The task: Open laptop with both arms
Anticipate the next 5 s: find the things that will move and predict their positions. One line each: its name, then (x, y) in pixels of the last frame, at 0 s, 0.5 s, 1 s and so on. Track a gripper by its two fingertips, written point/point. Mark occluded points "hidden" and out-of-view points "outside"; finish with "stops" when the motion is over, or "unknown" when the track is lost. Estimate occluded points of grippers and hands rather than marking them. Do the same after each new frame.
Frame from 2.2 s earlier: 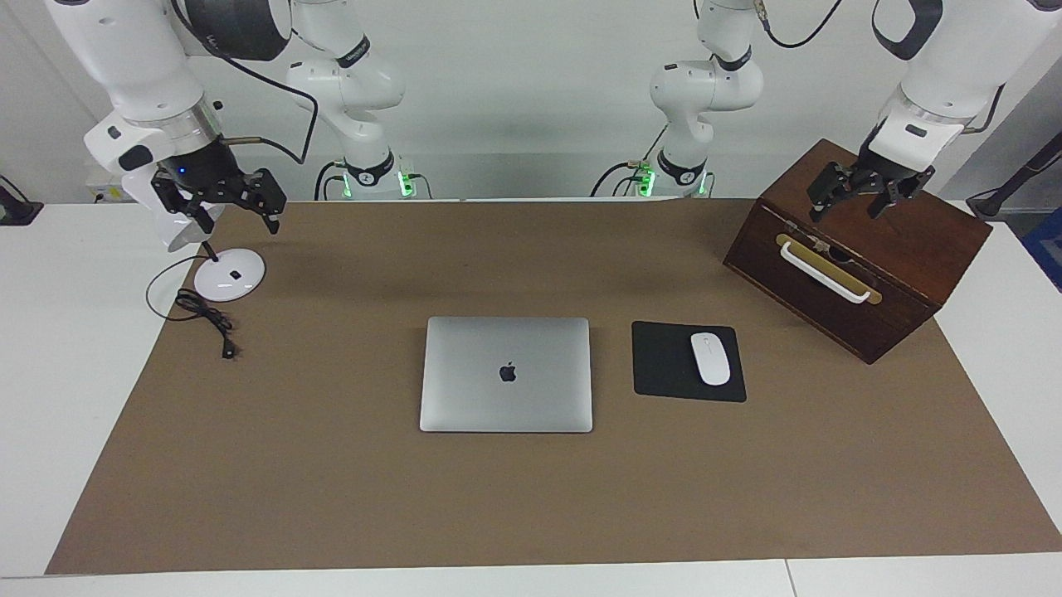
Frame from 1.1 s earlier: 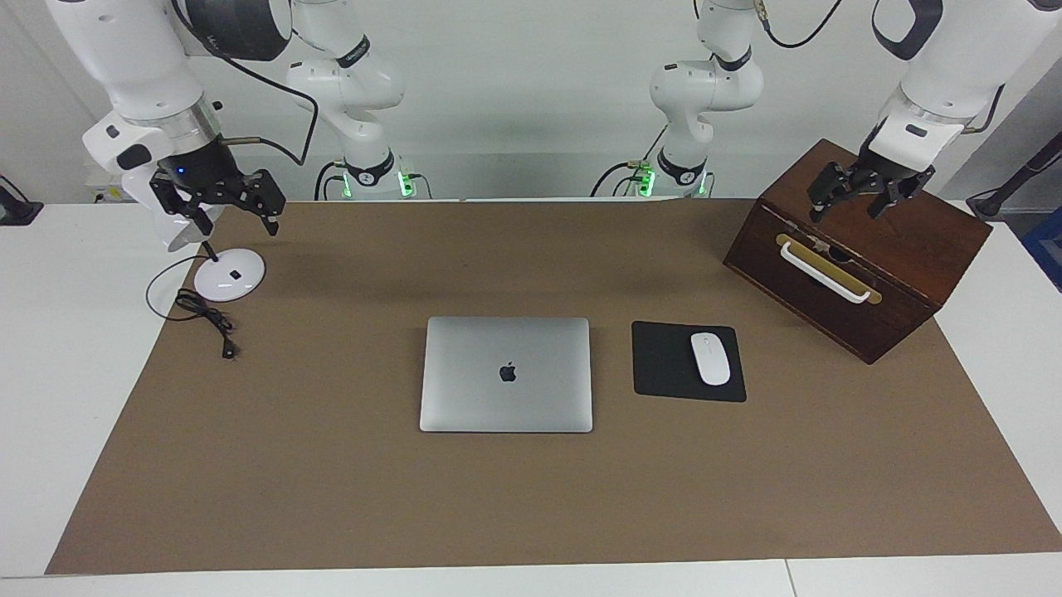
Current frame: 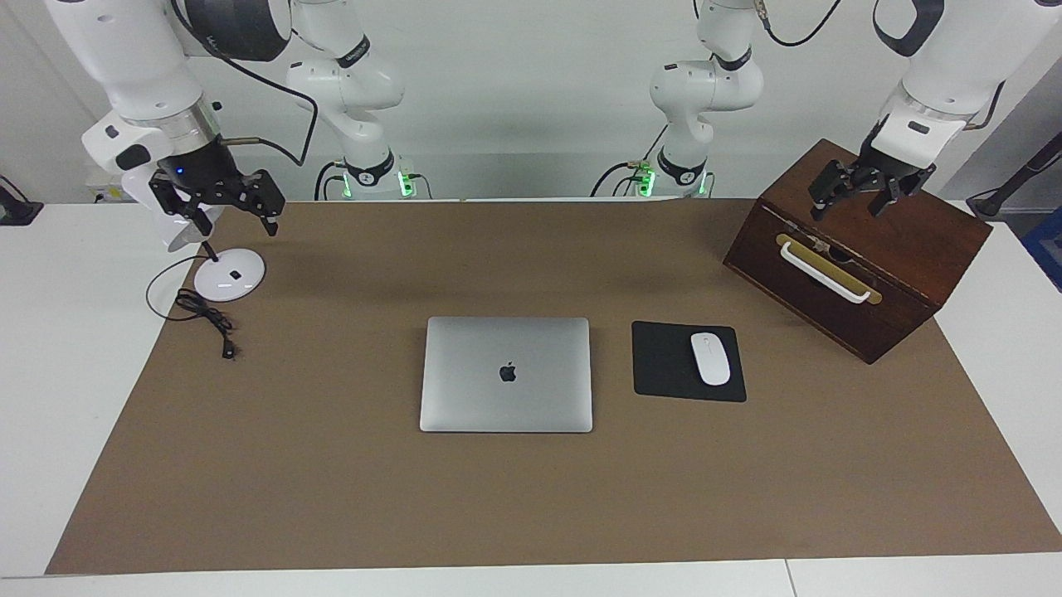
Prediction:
robot's left gripper: (819, 216)/(872, 211) (833, 219)/(845, 217) (828, 232)/(828, 231) (777, 253)/(777, 253) (714, 262)/(715, 262) (672, 266)/(673, 266) (638, 277)/(638, 277) (603, 297)/(604, 297) (593, 305)/(593, 305) (591, 308)/(592, 308) (588, 314)/(589, 314)
robot's right gripper: (209, 231)/(271, 232) (220, 233)/(280, 233) (257, 229)/(311, 235) (300, 223)/(350, 233) (350, 217)/(389, 231) (440, 262)/(475, 276) (505, 310)/(538, 324) (546, 316)/(574, 329) (559, 340)/(579, 350) (570, 336)/(583, 342) (563, 339)/(570, 345)

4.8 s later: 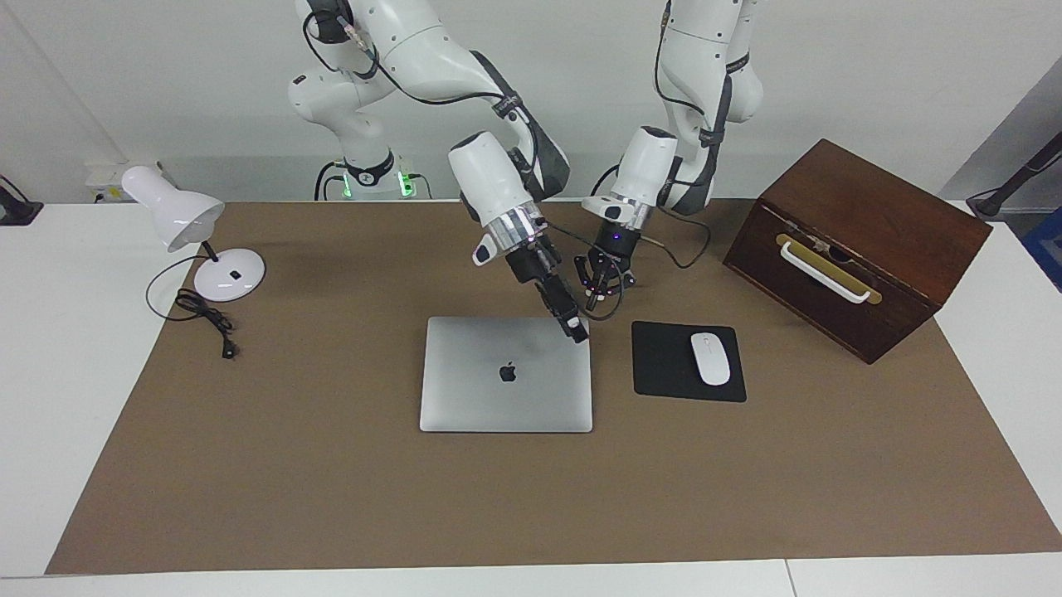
robot's left gripper: (590, 311)/(590, 311) (586, 319)/(586, 319) (584, 326)/(584, 326) (587, 335)/(588, 335) (585, 342)/(585, 342) stops
robot's right gripper: (572, 336)/(581, 341) (549, 340)/(556, 348) (529, 327)/(535, 337) (521, 321)/(524, 332) (518, 316)/(519, 328) (513, 307)/(514, 319) (516, 303)/(517, 315) (514, 303)/(515, 315) (512, 307)/(513, 319) stops

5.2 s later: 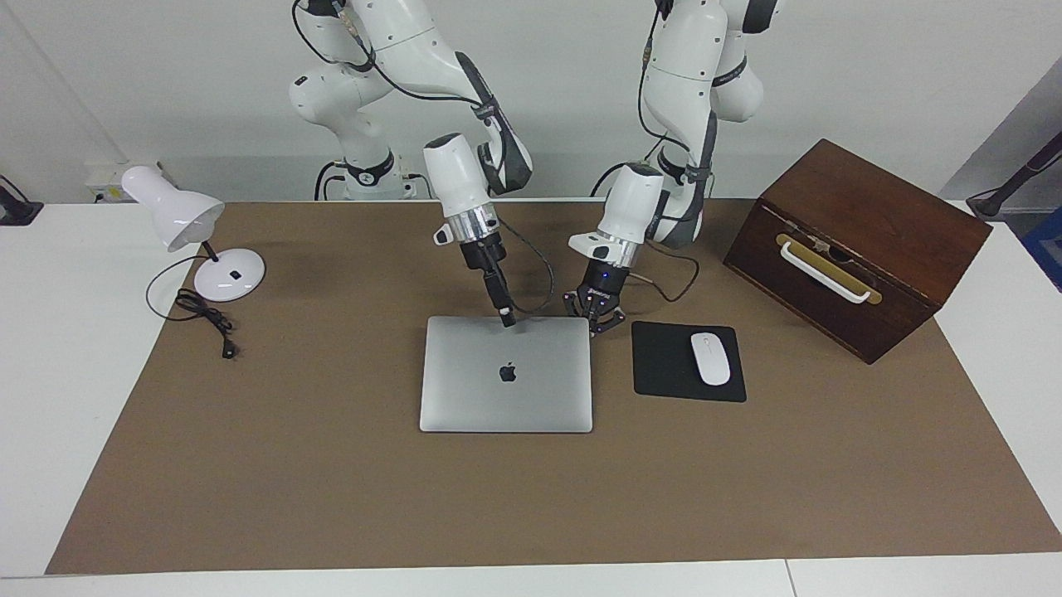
robot's right gripper: (508, 314)/(510, 326) (511, 318)/(514, 329) (512, 325)/(515, 336) (514, 331)/(517, 346) (511, 339)/(515, 359) (495, 343)/(500, 370) (477, 343)/(483, 373) (474, 359)/(480, 391) (464, 371)/(470, 406) (455, 380)/(461, 416) (451, 386)/(456, 423)

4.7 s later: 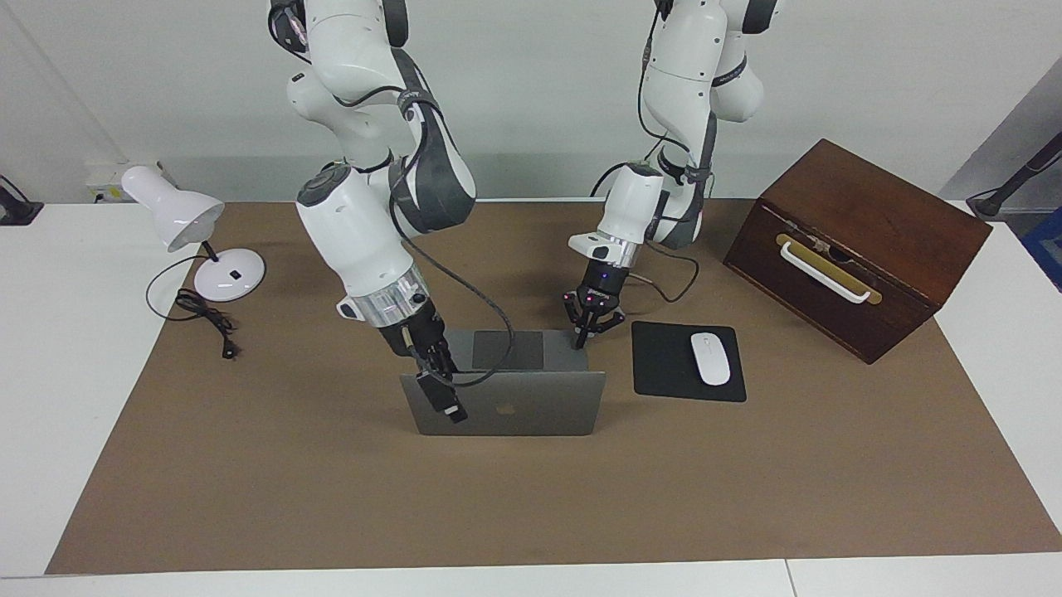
robot's left gripper: (580, 348)/(580, 348) (580, 348)/(580, 348) (580, 348)/(580, 348) (580, 348)/(580, 348) (577, 351)/(578, 351) (577, 345)/(578, 345) (599, 320)/(600, 321) (662, 289)/(662, 289) (753, 256)/(753, 256) (818, 227)/(823, 227) (824, 203)/(873, 203)
robot's right gripper: (454, 382)/(460, 419) (450, 387)/(456, 424) (445, 376)/(453, 415) (407, 307)/(425, 343) (276, 226)/(331, 235) (181, 239)/(252, 238) (158, 272)/(228, 269) (167, 261)/(232, 263) (173, 216)/(236, 222) (185, 215)/(248, 220) (182, 214)/(245, 221)

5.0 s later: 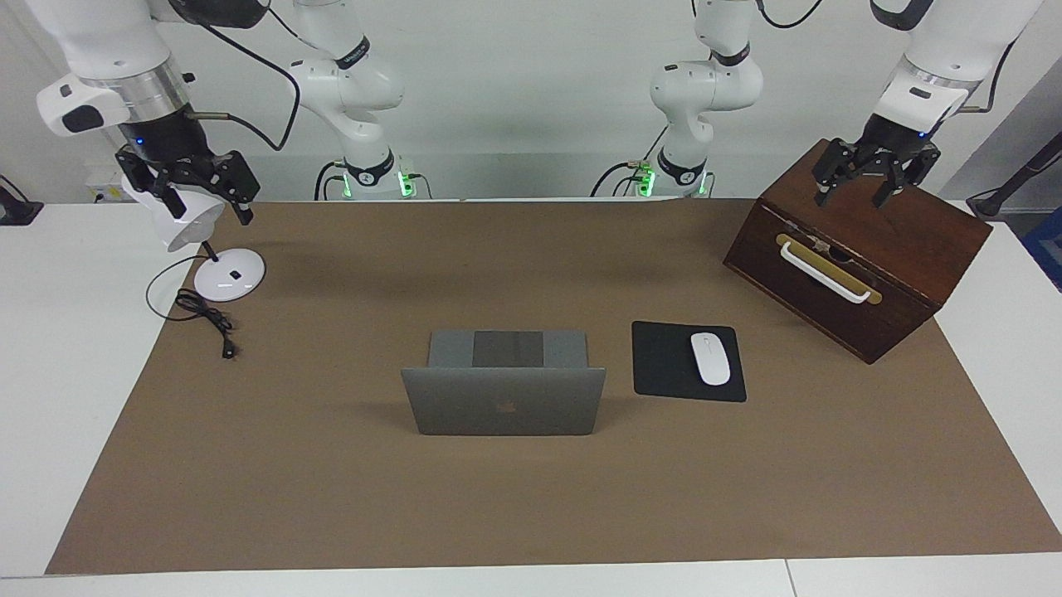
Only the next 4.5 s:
robot's left gripper: (823, 203)/(874, 203) (817, 213)/(871, 212) (804, 226)/(855, 222) stops

